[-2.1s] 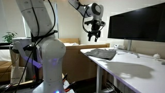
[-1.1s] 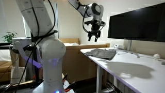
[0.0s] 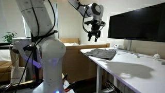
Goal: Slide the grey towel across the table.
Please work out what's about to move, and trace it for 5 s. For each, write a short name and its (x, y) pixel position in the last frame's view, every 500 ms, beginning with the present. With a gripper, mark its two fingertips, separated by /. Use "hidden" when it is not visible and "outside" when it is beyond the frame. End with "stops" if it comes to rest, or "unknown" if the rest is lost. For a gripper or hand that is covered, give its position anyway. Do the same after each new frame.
gripper: (95, 42)/(89, 41) (95, 41)/(89, 41) (97, 39)/(91, 40) (99, 41)/(92, 41) (99, 44)/(93, 44) (101, 47)/(96, 47) (102, 50)/(96, 50) (102, 52)/(96, 51) (100, 53)/(95, 53) (98, 53)/(96, 53) (102, 52)/(101, 52)

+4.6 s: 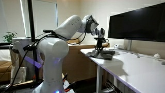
grey towel: (101, 54) (105, 55) (113, 57) (123, 60) (141, 63) (155, 65) (151, 67) (147, 68) (138, 67) (121, 64) (112, 62)
gripper: (98, 53)/(97, 53) (103, 51)/(102, 51) (108, 53)/(107, 53) (119, 54)/(118, 54) (140, 52)/(139, 52) (164, 56)/(163, 55) outside/(164, 59) (146, 60)/(145, 60) (131, 59)/(130, 59) (115, 54)/(114, 54) (108, 53)/(108, 53)

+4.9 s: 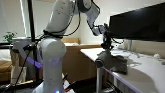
grey towel: (111, 62) (117, 64) (135, 69) (158, 74) (164, 77) (164, 77) (163, 78) (164, 79) (161, 76) (155, 75) (155, 75)
gripper: (108, 53)/(108, 53) (116, 55)/(115, 54) (136, 56)/(135, 55) outside/(163, 60) outside outside outside outside outside outside outside/(160, 20)

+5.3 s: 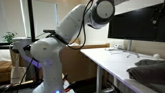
grey towel: (155, 75) (155, 75) (155, 75) (155, 75) (156, 75) (157, 75) (154, 75) (146, 74) (139, 70) (139, 69) (148, 75)
gripper: outside/(157, 28) outside/(148, 38) outside/(149, 45) outside/(158, 55) outside outside outside (146, 61)/(145, 60) (135, 55)/(135, 55) (135, 54)/(135, 54) (154, 64)/(154, 64)

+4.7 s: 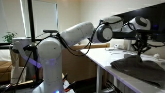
grey towel: (140, 70) (152, 77) (161, 86) (162, 89) (157, 84) (150, 78) (134, 69) (120, 61) (110, 56) (115, 58) (131, 67)
gripper: (139, 56)/(138, 56) outside outside outside outside (151, 61)/(151, 61) (128, 54)/(128, 54) (115, 50)/(115, 50) (107, 47)/(106, 47) (113, 49)/(112, 48) (133, 54)/(132, 54)

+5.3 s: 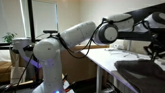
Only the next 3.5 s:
grey towel: (146, 76) (150, 76) (154, 76) (150, 71) (140, 67) (139, 68) stops
gripper: (153, 61)/(152, 61) outside outside (156, 52)/(155, 52) (139, 45)/(136, 45) (144, 36)/(134, 36) (146, 27)/(131, 28) (145, 27)/(131, 28)

